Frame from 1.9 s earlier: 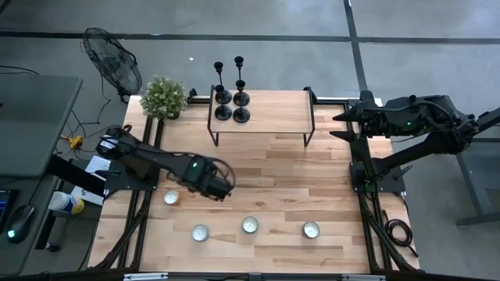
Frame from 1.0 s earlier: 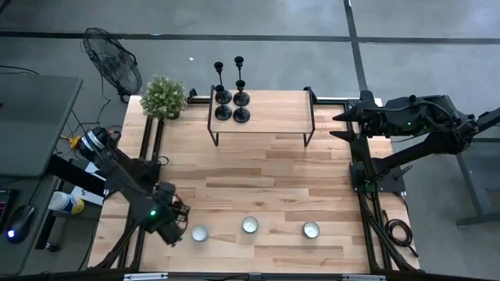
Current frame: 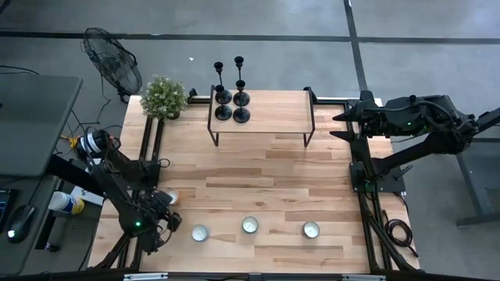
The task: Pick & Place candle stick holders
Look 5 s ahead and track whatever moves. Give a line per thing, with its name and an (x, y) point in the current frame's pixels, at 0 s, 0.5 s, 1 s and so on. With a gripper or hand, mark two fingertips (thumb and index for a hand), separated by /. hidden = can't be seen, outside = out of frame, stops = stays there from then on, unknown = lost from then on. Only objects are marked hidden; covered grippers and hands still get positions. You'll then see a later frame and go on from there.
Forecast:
robot's left gripper: (163, 205)/(178, 216) (167, 199)/(181, 210) (168, 192)/(181, 204) (168, 188)/(181, 199) (171, 188)/(181, 197) (172, 187)/(182, 196) (172, 188)/(184, 199) (174, 184)/(188, 195) stops

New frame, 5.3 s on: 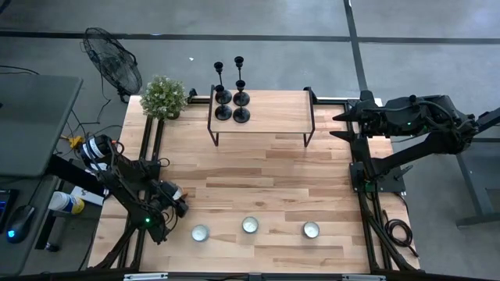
white candle in copper holder: (178, 192) (192, 194) (208, 194) hidden (250, 175) (250, 175) (250, 174) (250, 173) (250, 173) (250, 173) hidden
robot's left gripper: (177, 186)/(187, 194) (191, 186)/(202, 197) (219, 178)/(230, 191) (245, 172)/(253, 187) (251, 164)/(258, 180) (251, 164)/(258, 180) (249, 162)/(257, 178) (249, 159)/(257, 175) (248, 156)/(256, 172) stops
robot's right gripper: (329, 132)/(332, 120) (329, 132)/(332, 120) (329, 133)/(331, 119) (324, 126)/(327, 113) (295, 135)/(300, 124) (273, 158)/(278, 147) (258, 166)/(264, 156) (253, 170)/(260, 160) (261, 172)/(269, 161) (251, 177)/(258, 166) (248, 169)/(256, 159)

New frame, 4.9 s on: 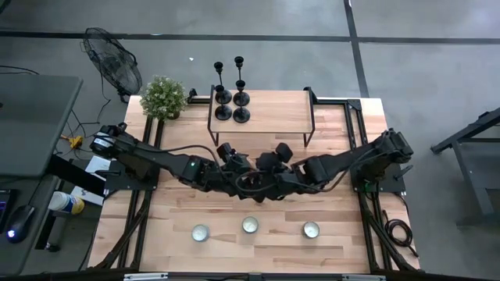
white candle in copper holder: hidden (250, 173) (250, 173) (250, 176) (252, 188) stops
robot's left gripper: (249, 155)/(257, 171) (249, 155)/(257, 171) (249, 154)/(257, 170) (249, 154)/(257, 170) (237, 152)/(246, 167) (212, 157)/(222, 170) (212, 165)/(215, 176) (205, 153)/(204, 164) (205, 151)/(202, 163) (199, 152)/(197, 165) (198, 154)/(195, 167)
robot's right gripper: (249, 170)/(256, 160) (249, 166)/(255, 158) (250, 165)/(253, 160) (251, 164)/(251, 164) (266, 165)/(266, 165) (274, 169)/(274, 169) (273, 173)/(273, 173) (271, 171)/(272, 171) stops

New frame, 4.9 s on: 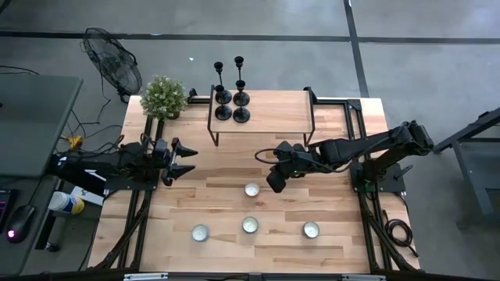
robot's right gripper: (270, 169)/(270, 169) (271, 169)/(272, 169) (274, 175)/(278, 170) (260, 185)/(269, 181) (253, 185)/(262, 183) (253, 189)/(262, 185) (256, 188)/(266, 185) (256, 187)/(262, 185) stops

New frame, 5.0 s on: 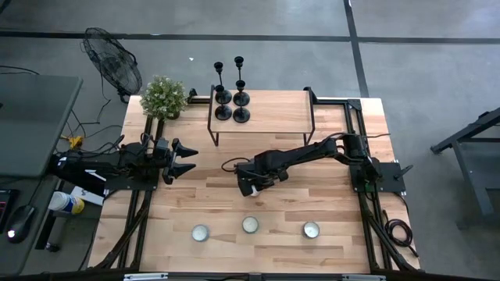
white candle in copper holder: (253, 190) (257, 184) (262, 169) hidden hidden (282, 112) (287, 103) (292, 100) (297, 97) stops
hand on the left: outside outside outside outside outside outside (281, 276)/(293, 267) (287, 265)/(298, 253) (293, 254)/(304, 239) stops
hand on the right: outside outside outside outside outside outside (321, 275)/(315, 261) (326, 267)/(320, 253) (331, 259)/(324, 245) stops
robot's right gripper: (260, 188)/(260, 187) (264, 183)/(264, 183) (269, 155)/(269, 155) (273, 136)/(273, 136) (279, 118)/(279, 118) (287, 103)/(287, 103) (291, 93)/(291, 93) (295, 89)/(295, 89) stops

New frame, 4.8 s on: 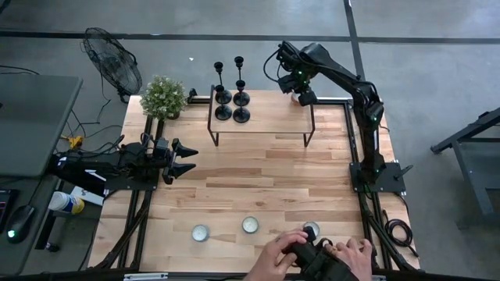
hand on the left: (295, 256)/(305, 240) (295, 257)/(305, 241) (300, 265)/(312, 247) outside outside outside outside outside outside outside outside
robot's right gripper: (296, 91)/(296, 91) (295, 91)/(295, 90) (297, 90)/(296, 86) (293, 110)/(293, 105) (283, 145)/(285, 140) (297, 199)/(299, 194) (282, 217)/(284, 213) (287, 215)/(288, 211) (281, 218)/(281, 216) (285, 214)/(283, 210) (294, 222)/(294, 213)

